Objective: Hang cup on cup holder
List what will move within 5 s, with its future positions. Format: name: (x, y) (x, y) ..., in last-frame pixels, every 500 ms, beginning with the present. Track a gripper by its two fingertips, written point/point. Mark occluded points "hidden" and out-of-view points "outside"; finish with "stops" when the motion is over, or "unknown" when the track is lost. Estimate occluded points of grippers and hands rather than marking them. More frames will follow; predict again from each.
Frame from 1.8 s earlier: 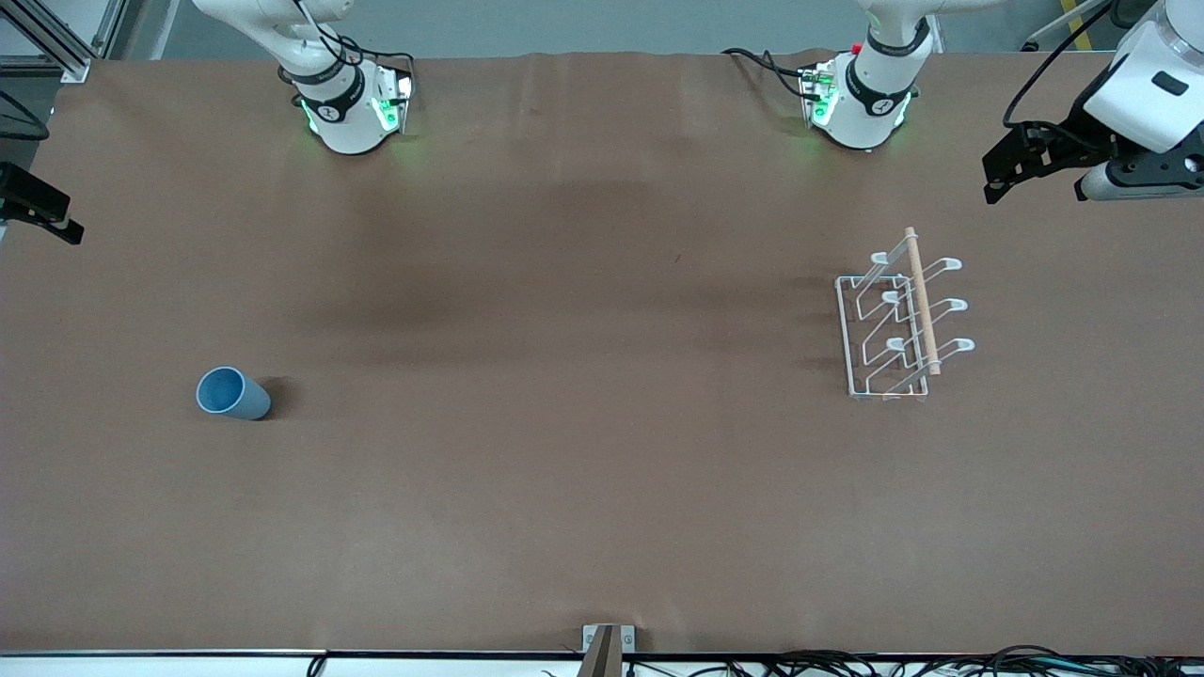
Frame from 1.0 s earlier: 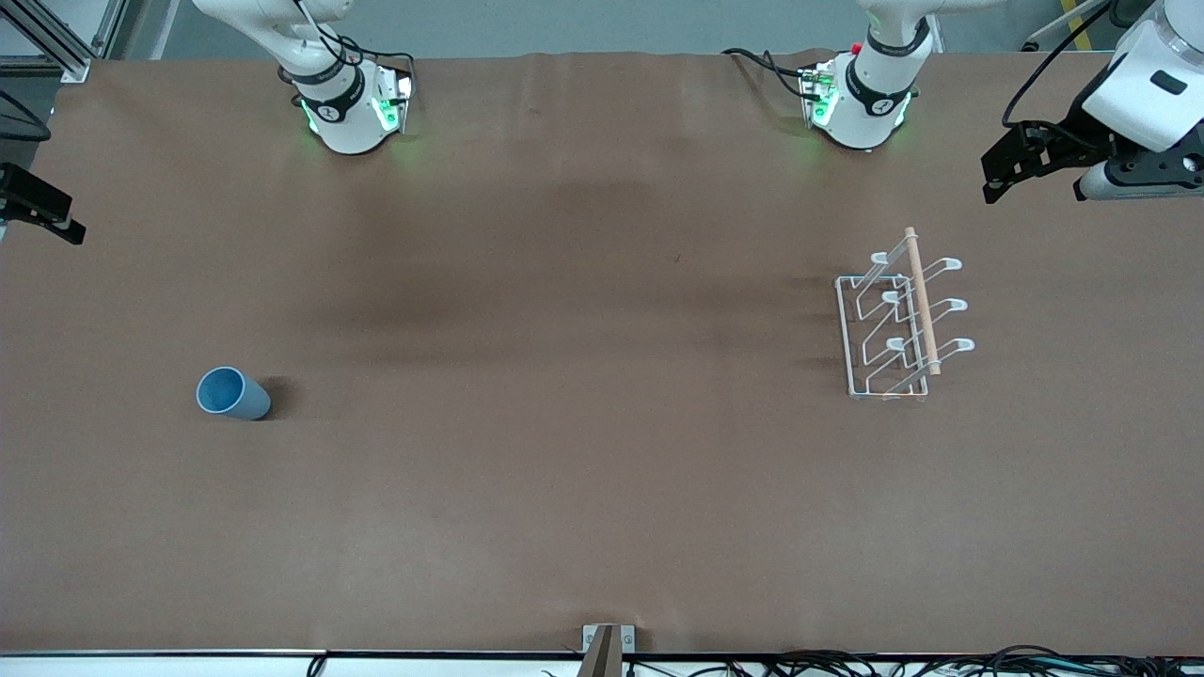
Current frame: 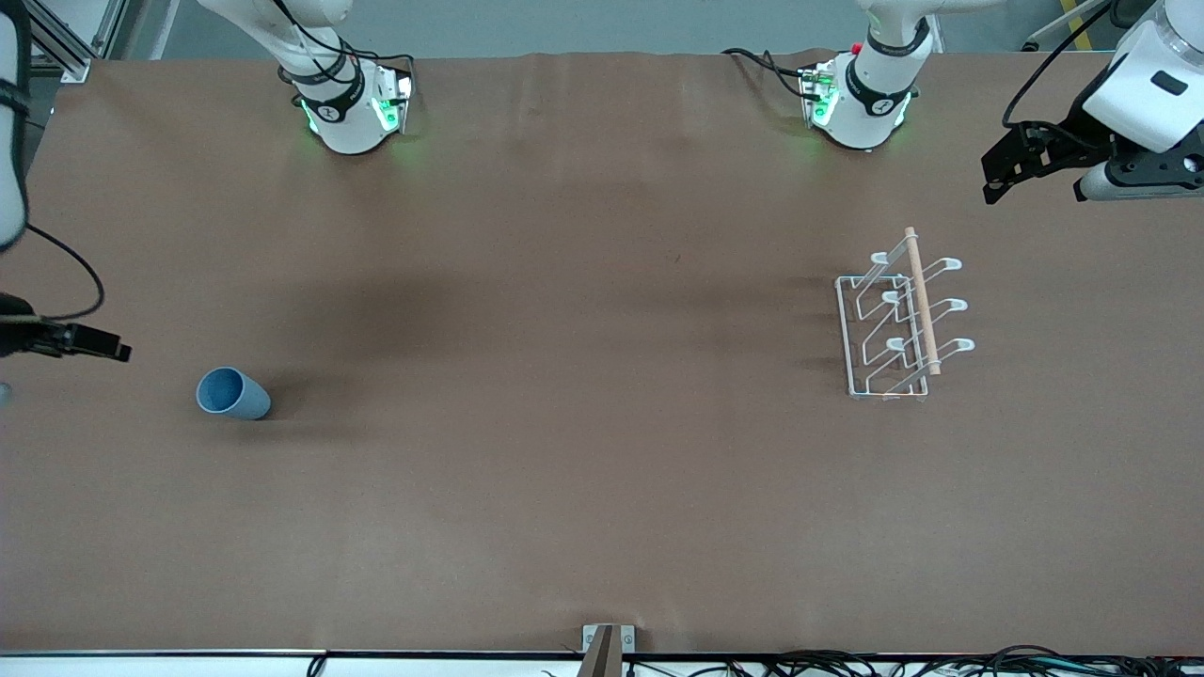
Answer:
blue cup: (233, 393) (233, 393) (233, 393) (235, 392) (245, 382) (294, 350) (396, 285) (458, 232) (500, 199) (527, 180) (528, 182)
robot's left gripper: (989, 198)/(1072, 195) (989, 198)/(1072, 195) (989, 198)/(1072, 195) (989, 198)/(1072, 195) (989, 198)/(1072, 195) (973, 195)/(1056, 195) (847, 194)/(922, 214) (686, 136)/(753, 186) (581, 115)/(636, 177) (534, 135)/(580, 195) (515, 154)/(555, 212)
robot's right gripper: (62, 349)/(123, 352) (140, 376)/(189, 380) (177, 385)/(219, 388) (205, 388)/(220, 389) (209, 388)/(211, 388) (268, 350)/(270, 350) (379, 291)/(380, 290) (453, 234)/(453, 233) (504, 195)/(504, 193) stops

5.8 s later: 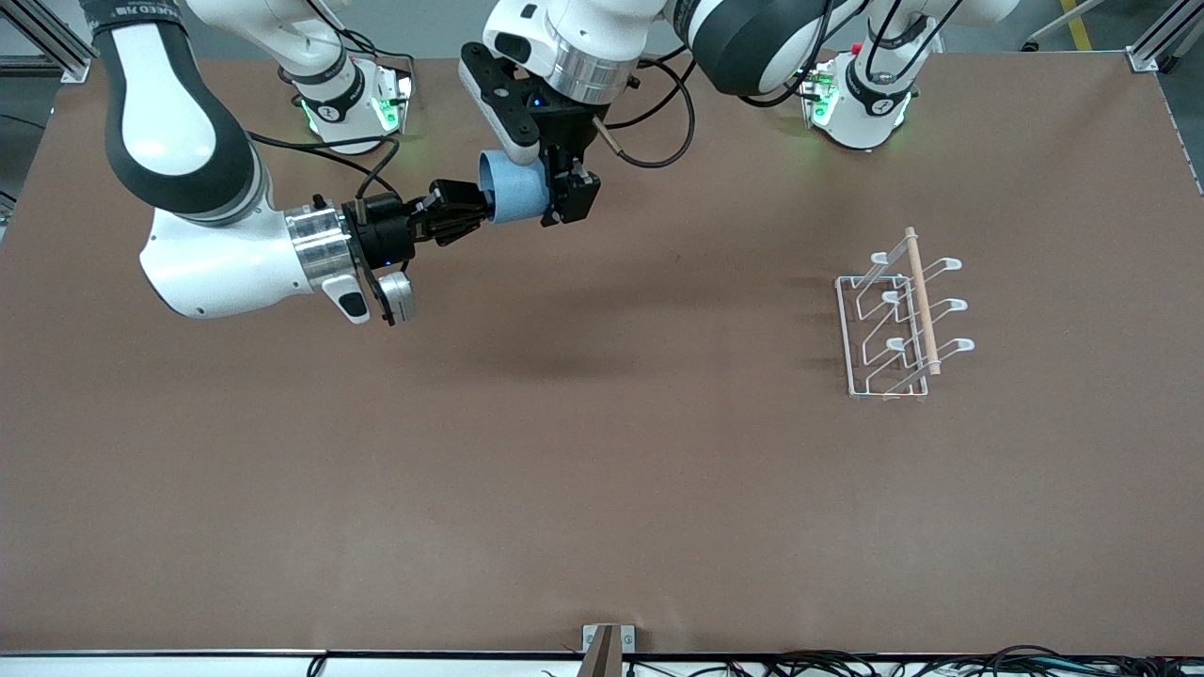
blue cup: (529, 186) (616, 229) (731, 258) (849, 259) (914, 266) (937, 286) (933, 313) (919, 327) (906, 333) hidden hidden
robot's left gripper: (516, 176)/(545, 223) (606, 216)/(639, 257) (721, 242)/(753, 282) (852, 240)/(884, 285) (926, 246)/(953, 291) (951, 260)/(969, 305) (951, 294)/(962, 340) (938, 309)/(947, 354) (920, 316)/(930, 357) (915, 315)/(931, 363) (916, 318)/(951, 365)
robot's right gripper: (516, 195)/(517, 193) (507, 209)/(514, 184) (410, 295)/(437, 272) (287, 335)/(329, 318) (200, 348)/(247, 336) (99, 348)/(166, 337) (19, 318)/(93, 310) (0, 247)/(82, 248) (28, 234)/(106, 236) (14, 234)/(96, 239) (15, 236)/(97, 240)

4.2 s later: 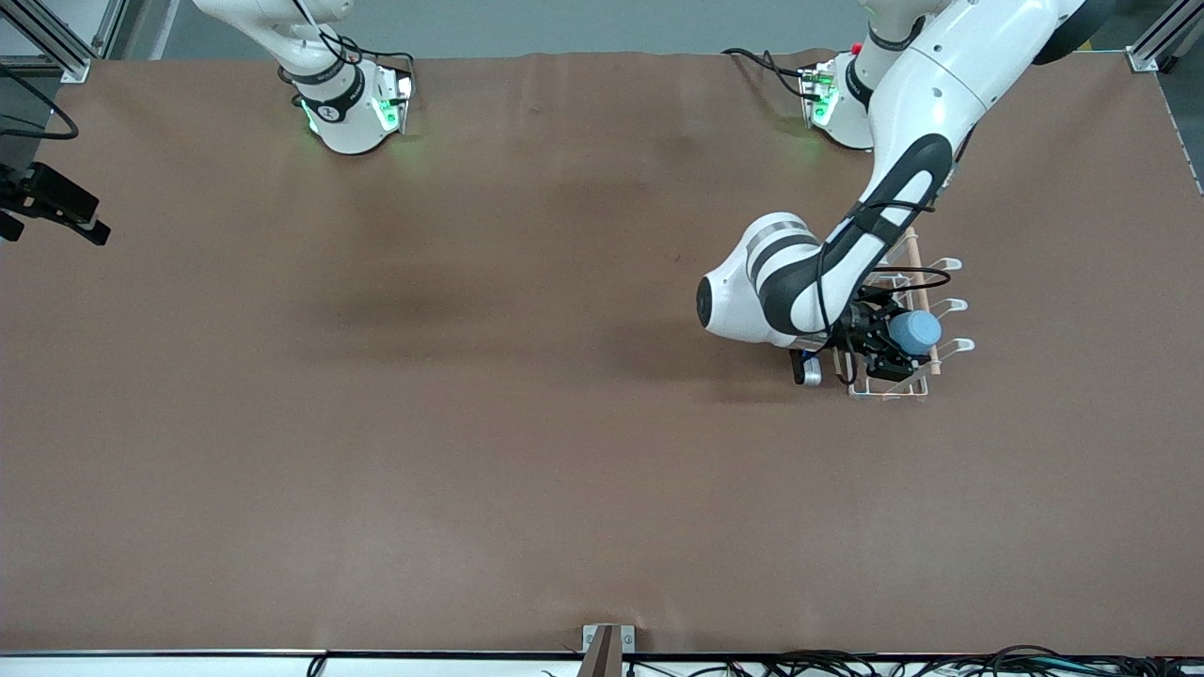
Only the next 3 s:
blue cup: (903, 335) hidden hidden (871, 354) stops
robot's left gripper: (919, 318)/(931, 358) (920, 321)/(941, 370) (914, 307)/(970, 347) (898, 284)/(983, 297) (928, 240)/(1020, 249) (957, 213)/(1045, 217) (971, 197)/(1054, 197)

